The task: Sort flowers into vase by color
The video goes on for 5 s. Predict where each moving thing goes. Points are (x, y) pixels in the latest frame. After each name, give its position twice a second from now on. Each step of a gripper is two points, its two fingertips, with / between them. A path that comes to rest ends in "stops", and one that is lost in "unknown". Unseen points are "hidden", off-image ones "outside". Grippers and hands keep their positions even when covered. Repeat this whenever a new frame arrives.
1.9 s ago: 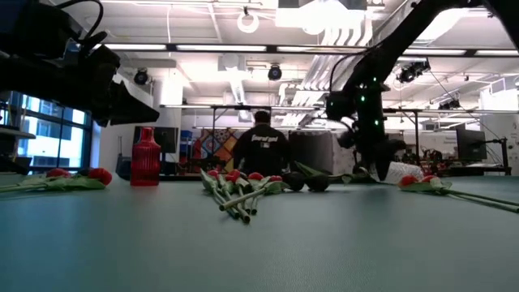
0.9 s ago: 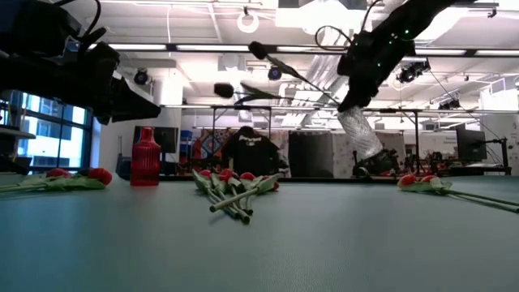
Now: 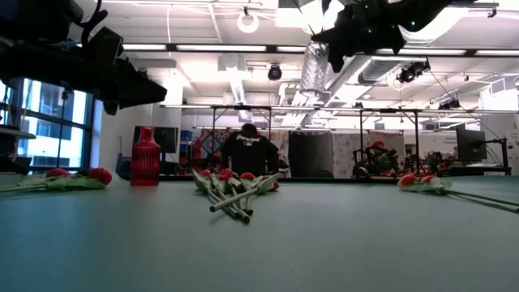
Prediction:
clear textured glass vase: (315, 71) (305, 44) (304, 27) (325, 55) (360, 113) (351, 109) (332, 90) (333, 88) (343, 98) (355, 112) (367, 126)
black tulip: (298, 13) (305, 8) (313, 7) (325, 33) (341, 77) (332, 72) (325, 52) (331, 44) (331, 50) (343, 63) (355, 76)
black tulip: (323, 18) (321, 10) (322, 8) (334, 25) (354, 56) (345, 56) (332, 46) (339, 40) (347, 48) (358, 63) (369, 78)
robot's left gripper: (166, 98)/(168, 93) (166, 98)/(168, 93) (166, 97)/(168, 92) (166, 98)/(168, 93) (166, 100)/(167, 95) (165, 103)/(166, 98) (163, 108)/(165, 104) (163, 109)/(164, 105) (163, 109)/(165, 104) (164, 105)/(166, 100) (164, 104)/(166, 99)
robot's right gripper: (313, 41)/(310, 51) (311, 16)/(307, 26) outside/(312, 11) (318, 40)/(319, 52) (350, 106)/(358, 111) (349, 105)/(357, 111) (327, 67)/(331, 76) (322, 62)/(327, 68) (332, 72)/(339, 74) (355, 92)/(363, 93) (351, 86)/(359, 90)

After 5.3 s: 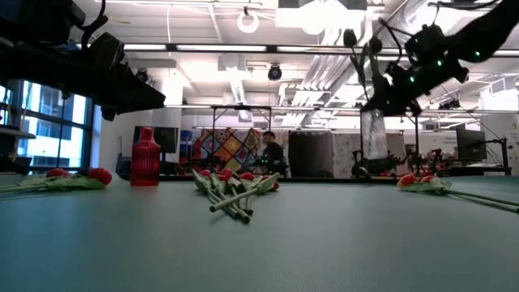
clear textured glass vase: (374, 134) (382, 149) (389, 161) stops
black tulip: (362, 84) (369, 97) (376, 110) stops
black tulip: (375, 88) (387, 101) (396, 112) stops
robot's left gripper: (164, 104)/(166, 99) (164, 105)/(166, 100) (164, 105)/(166, 100) (163, 109)/(164, 105) (162, 111)/(164, 107) (162, 111)/(164, 107) (162, 118)/(164, 114) (170, 118)/(171, 115) (190, 120)/(195, 113) (213, 150)/(228, 139) (223, 180)/(241, 173)
robot's right gripper: (364, 112)/(372, 116) (378, 133)/(388, 138) (376, 135)/(390, 141) (377, 129)/(393, 135) (383, 127)/(400, 133) (395, 120)/(412, 129) (383, 103)/(396, 120) (354, 94)/(358, 122) (335, 108)/(346, 131) (339, 108)/(351, 130) (351, 123)/(363, 140)

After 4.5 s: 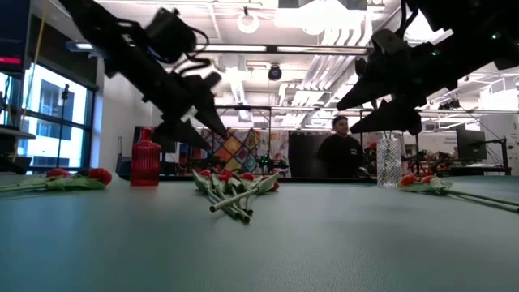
black tulip: (235, 189) (235, 189) (238, 188) (241, 189) (242, 190) (242, 164) (262, 105) (303, 61) (336, 55) (358, 63) (370, 50)
red tulip: (250, 191) (250, 191) (254, 191) (257, 191) (262, 191) (257, 193) (251, 195) stops
red tulip: (248, 191) (248, 191) (251, 191) (255, 191) (260, 191) stops
red tulip: (225, 193) (225, 194) (225, 195) (225, 196) (227, 197) (173, 192) (131, 187) stops
red tulip: (210, 190) (208, 190) (206, 191) (205, 191) (206, 192) (158, 189) (122, 186) stops
robot's left gripper: (213, 150)/(228, 139) (223, 180)/(241, 173) (230, 176)/(240, 172) (230, 188)/(240, 184) (242, 190)/(251, 186) (253, 175)/(254, 175) (284, 69)/(284, 69) (282, 1)/(282, 1) outside (351, 4)/(351, 4) outside
robot's right gripper: (339, 108)/(351, 130) (351, 123)/(363, 140) (357, 132)/(368, 146) (359, 135)/(370, 148) (366, 144)/(377, 154) (366, 144)/(378, 154) (370, 125)/(381, 136) (395, 57)/(399, 80) (451, 135)/(466, 153) (430, 136)/(448, 151) (404, 42)/(409, 54)

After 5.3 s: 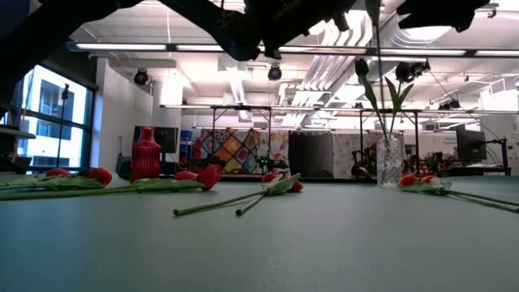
black tulip: (378, 41) (387, 51) (390, 54) (399, 55) (412, 54) (421, 54) (411, 58) (401, 63) (395, 77) (392, 96) (389, 103)
robot's left gripper: outside outside outside outside (361, 27)/(359, 19) (355, 78)/(356, 73) (361, 76)/(362, 71) (359, 87)/(361, 83) stops
robot's right gripper: (397, 14)/(398, 26) outside/(378, 12) (371, 14)/(371, 16) (374, 28)/(374, 28) (395, 34)/(395, 34) (417, 25)/(417, 25) (409, 26)/(409, 26) (397, 34)/(397, 34) (389, 50)/(389, 50) (383, 75)/(383, 75) (380, 95)/(380, 95)

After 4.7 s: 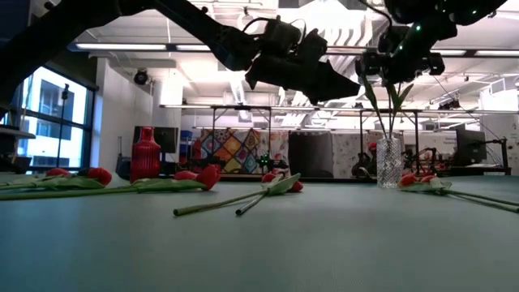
robot's left gripper: (358, 90)/(360, 86) (358, 90)/(360, 86) (358, 93)/(359, 89) (357, 94)/(358, 89) (332, 75)/(333, 71) (275, 61)/(276, 57) (179, 87)/(181, 85) (120, 126)/(131, 126) (83, 166)/(96, 169) (74, 174)/(87, 178) (83, 178)/(86, 179)
robot's right gripper: (384, 86)/(384, 86) (378, 98)/(378, 98) (375, 101)/(386, 100) (374, 71)/(389, 74) (386, 35)/(397, 44) (375, 71)/(383, 82) (371, 100)/(378, 111) (375, 106)/(379, 118) (373, 103)/(377, 112) stops

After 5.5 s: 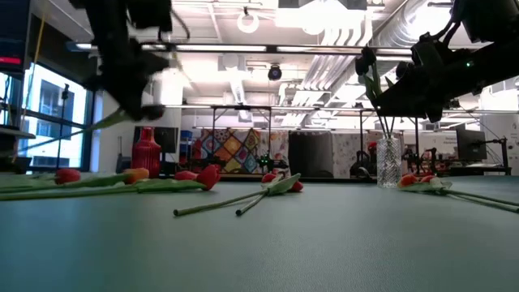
black tulip: (96, 127) (203, 68) (267, 48) (290, 46) (290, 46) (290, 48) (291, 50) (310, 36) (376, 28) (394, 43) (394, 58)
robot's left gripper: (139, 118)/(140, 118) (228, 35)/(228, 35) (283, 1)/(283, 1) outside (294, 0)/(294, 0) outside outside (275, 0)/outside (271, 26)/(273, 19) (270, 41)/(273, 36) (273, 57)/(276, 54)
robot's right gripper: (373, 104)/(377, 113) (360, 65)/(360, 81) (326, 15)/(325, 34) (290, 21)/(292, 37) (307, 1)/(306, 16) (294, 3)/(294, 17) (286, 15)/(286, 20) (307, 3)/(307, 3) outside (394, 15)/(394, 15) (391, 35)/(391, 35)

